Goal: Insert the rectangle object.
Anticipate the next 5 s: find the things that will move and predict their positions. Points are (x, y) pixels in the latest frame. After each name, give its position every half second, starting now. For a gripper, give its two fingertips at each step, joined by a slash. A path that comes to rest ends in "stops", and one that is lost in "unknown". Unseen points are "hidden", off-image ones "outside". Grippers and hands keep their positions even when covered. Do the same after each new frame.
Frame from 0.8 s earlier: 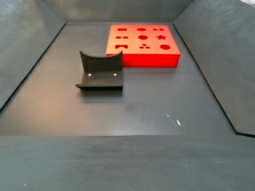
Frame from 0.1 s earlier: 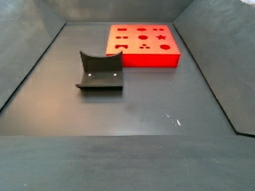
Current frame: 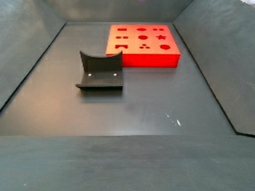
purple rectangular block: (141, 0) (140, 2) (136, 5) (141, 6) (133, 7) (126, 9) (122, 10) (118, 13) (121, 16) (122, 19) (122, 23)
robot gripper: outside outside outside outside outside outside (120, 2)/(120, 0) (118, 6)/(118, 5) (120, 11)/(121, 9) (122, 15)/(122, 13) (122, 22)/(122, 20)

